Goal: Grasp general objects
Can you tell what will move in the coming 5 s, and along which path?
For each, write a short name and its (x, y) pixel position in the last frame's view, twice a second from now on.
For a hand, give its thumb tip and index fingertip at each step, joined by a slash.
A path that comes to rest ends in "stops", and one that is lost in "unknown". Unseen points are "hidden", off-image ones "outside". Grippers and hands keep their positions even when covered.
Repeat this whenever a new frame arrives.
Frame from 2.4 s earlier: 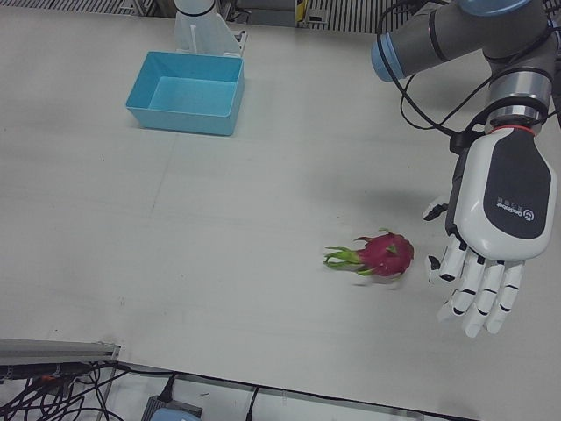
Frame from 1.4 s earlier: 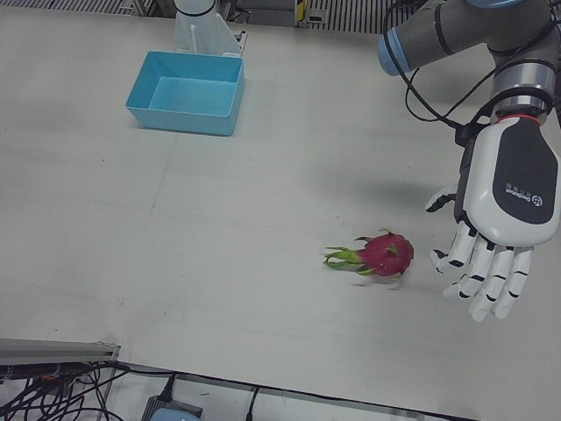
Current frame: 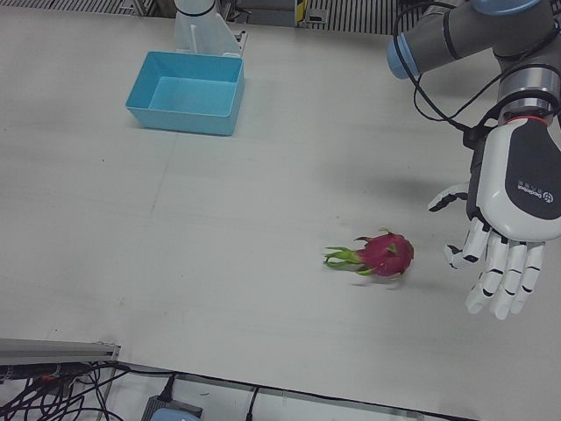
five-fingered robot hand: (430, 209)/(447, 248) (430, 209)/(447, 249) (432, 211)/(447, 250) (434, 213)/(447, 251) (434, 212)/(433, 250) (432, 209)/(415, 249) (427, 214)/(405, 252) (420, 222)/(400, 259) (414, 227)/(394, 264) (408, 229)/(387, 268) (401, 228)/(384, 269)

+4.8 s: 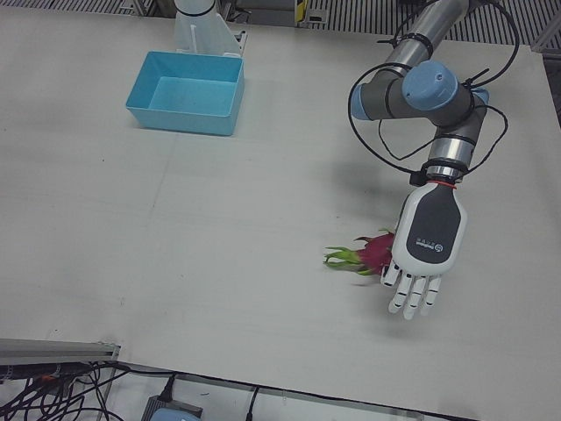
pink dragon fruit: (378, 255) (378, 255) (378, 255) (378, 255) (378, 255) (377, 255) (376, 254) (375, 254) (376, 254) (380, 251) (380, 242)
five-fingered robot hand: (404, 230)/(384, 270) (397, 226)/(383, 267) (390, 223)/(383, 265) (393, 225)/(385, 266) (396, 227)/(388, 268) (395, 228)/(385, 268) (386, 227)/(373, 268) (378, 226)/(361, 268) (373, 225)/(355, 269) (376, 223)/(361, 267) (376, 214)/(361, 260)

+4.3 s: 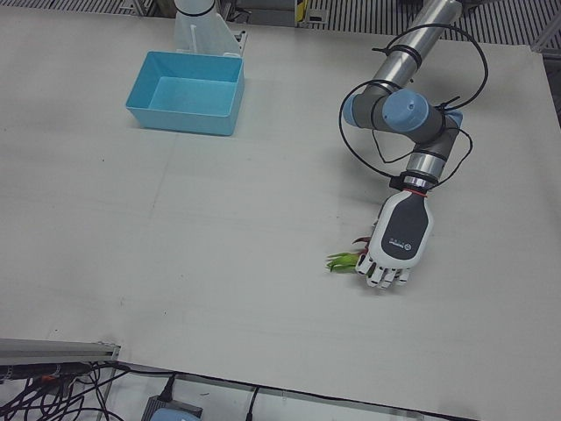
pink dragon fruit: (380, 254) (380, 245) (380, 236) (367, 223) (308, 197) (247, 160) (184, 105) (153, 70) (153, 49) (165, 62) (179, 81)
five-fingered robot hand: (376, 226)/(361, 269) (376, 218)/(361, 263) (377, 209)/(361, 256) (367, 197)/(347, 244) (320, 172)/(284, 211) (267, 140)/(221, 169) (202, 95)/(155, 110) (171, 63)/(122, 74) (173, 45)/(119, 46) (183, 40)/(120, 36) (193, 37)/(122, 31)

